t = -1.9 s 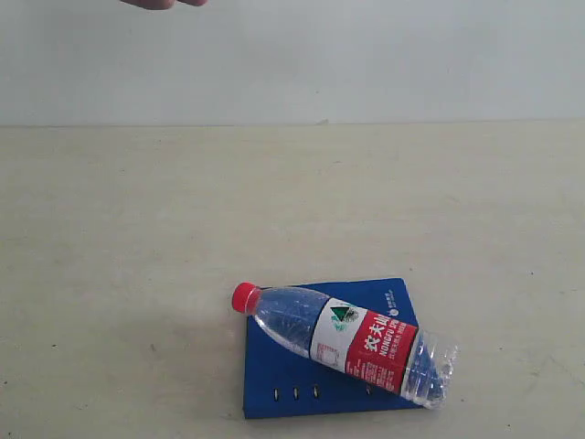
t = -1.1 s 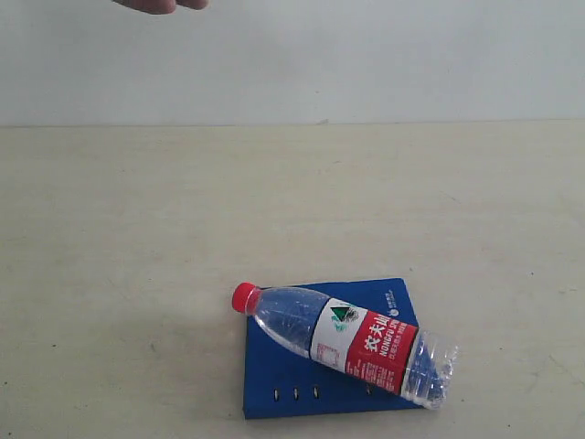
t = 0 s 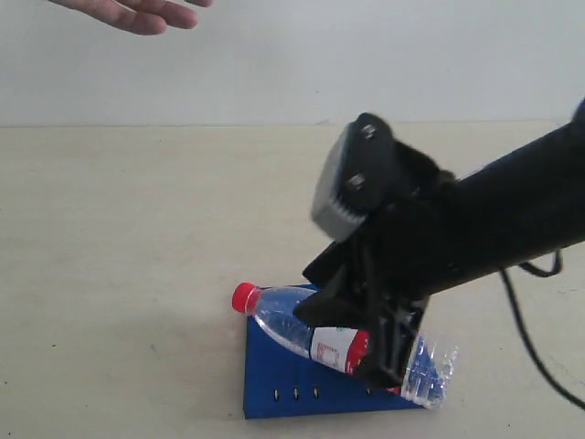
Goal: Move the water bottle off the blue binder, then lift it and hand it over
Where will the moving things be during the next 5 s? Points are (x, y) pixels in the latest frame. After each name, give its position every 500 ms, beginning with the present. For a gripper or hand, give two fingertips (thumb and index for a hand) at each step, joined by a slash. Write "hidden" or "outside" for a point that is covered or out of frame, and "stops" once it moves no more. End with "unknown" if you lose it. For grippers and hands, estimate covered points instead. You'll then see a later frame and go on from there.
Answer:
clear water bottle with red cap and label: (349, 341) (349, 341) (358, 339) (364, 339) (367, 339) (448, 248) (510, 136) (543, 38) (529, 167) (539, 167) (543, 166)
right gripper: (370, 377)/(300, 313) (218, 368)/(206, 320) (259, 359)/(250, 320) (284, 354)/(277, 320) (284, 354)/(278, 320) (361, 232)/(366, 200) (458, 89)/(482, 69) outside (479, 140)/(507, 105) (498, 92)/(525, 48) (431, 92)/(476, 46)
human hand: (165, 0)/(209, 1) (165, 0)/(214, 2) (153, 0)/(200, 6) (148, 0)/(194, 9) (153, 0)/(198, 10) (146, 0)/(193, 5) (106, 0)/(154, 7) (73, 0)/(118, 4) (64, 0)/(108, 1) outside outside

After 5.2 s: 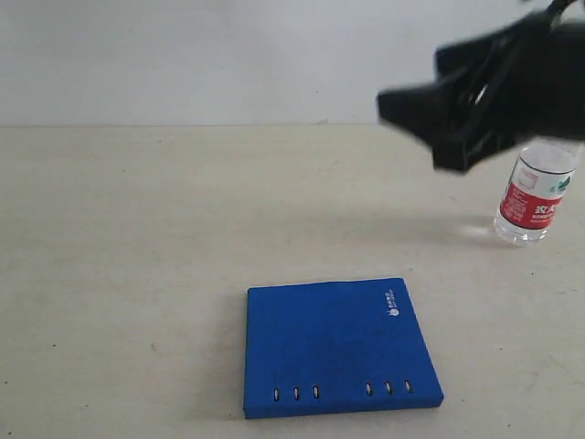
blue ring binder: (335, 348) (335, 348) (335, 348) (335, 348) (335, 348) (335, 348) (335, 348) (335, 348) (335, 348) (268, 339) (251, 318)
left gripper: outside outside outside outside (5, 323)/(2, 329) (74, 363)/(71, 374) (147, 339)/(142, 349) (220, 314)/(213, 324) (235, 294)/(219, 308) (236, 292)/(219, 308) (241, 284)/(229, 298)
right gripper: (381, 104)/(439, 59) (431, 300)/(413, 278) (411, 340)/(411, 323) (397, 365)/(402, 348) (396, 365)/(402, 348) (399, 363)/(403, 346) (404, 355)/(408, 341) (410, 348)/(413, 335) (387, 336)/(394, 323) (317, 342)/(323, 334) (316, 323)/(325, 319)
human hand: outside (66, 7)/(99, 51) (119, 0)/(155, 25) (64, 0)/(82, 11) (133, 0)/(166, 10) (142, 1)/(165, 27) (148, 0)/(176, 16) (155, 0)/(186, 6) (155, 0)/(186, 5) outside outside

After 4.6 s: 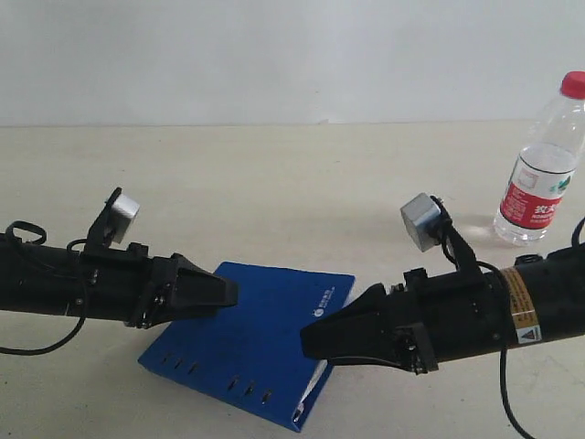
blue ring binder: (254, 337) (250, 314) (264, 325) (279, 309) (291, 268) (303, 228) (334, 251) (357, 278) (361, 285) (363, 290) (366, 298)
left gripper: (236, 292)/(219, 308) (243, 283)/(232, 295) (262, 300)/(250, 309) (264, 288)/(252, 296) (254, 250)/(242, 261) (243, 212)/(231, 226) (271, 230)/(258, 242) (292, 250)/(277, 262) (289, 253)/(269, 270) (283, 254)/(256, 275) (288, 253)/(252, 282)
right gripper: (303, 344)/(309, 337) (319, 317)/(329, 315) (312, 316)/(323, 315) (312, 293)/(324, 293) (321, 252)/(334, 253) (331, 211)/(344, 213) (352, 244)/(363, 238) (361, 282)/(372, 271) (350, 278)/(364, 266) (350, 227)/(361, 207) (362, 248)/(364, 220)

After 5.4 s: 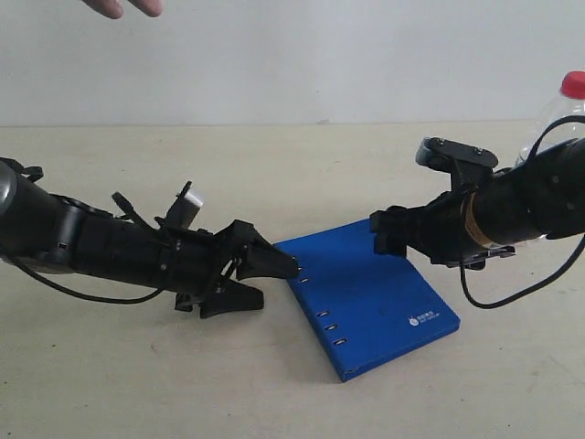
blue ring binder: (366, 298) (366, 298) (342, 306) (318, 318) (311, 310) (314, 298) (320, 295) (327, 274) (334, 224) (261, 189) (182, 149)
left gripper: (297, 267)/(262, 299) (298, 259)/(285, 266) (302, 246)/(286, 259) (305, 240)/(286, 256) (284, 225)/(257, 249) (282, 223)/(256, 243) (311, 232)/(291, 242) (327, 222)/(311, 225) (326, 183)/(309, 186) (265, 179)/(255, 159) (204, 146)/(198, 115)
right gripper: (376, 245)/(371, 221) (377, 247)/(372, 224) (356, 265)/(390, 281) (316, 286)/(330, 288) (316, 303)/(330, 302) (320, 296)/(333, 294) (326, 298)/(339, 293) (333, 263)/(345, 258) (340, 171)/(354, 171) outside outside

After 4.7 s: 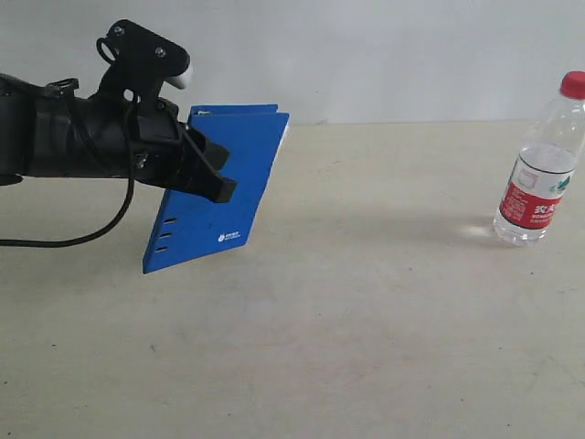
blue ring binder: (218, 185) (158, 125) (101, 80) (75, 85) (104, 50) (128, 23) hidden (192, 0) (165, 0) (190, 1) (196, 4)
left gripper: (230, 190)/(225, 155) (186, 116)/(180, 88) (144, 59)/(136, 38) (124, 70)/(106, 48) (160, 73)/(124, 33) (198, 99)/(158, 37) (180, 190)/(171, 145) (116, 219)/(102, 229) outside outside outside

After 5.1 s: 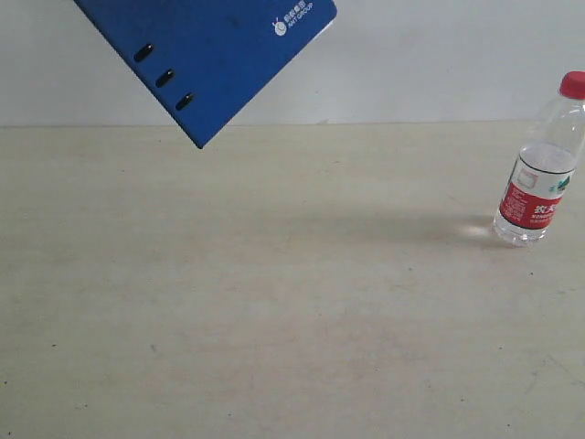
blue ring binder: (197, 5) (195, 11) (194, 11) (182, 5) (165, 8) (146, 21) (122, 41) (96, 79) (96, 107) (96, 134) (111, 155)

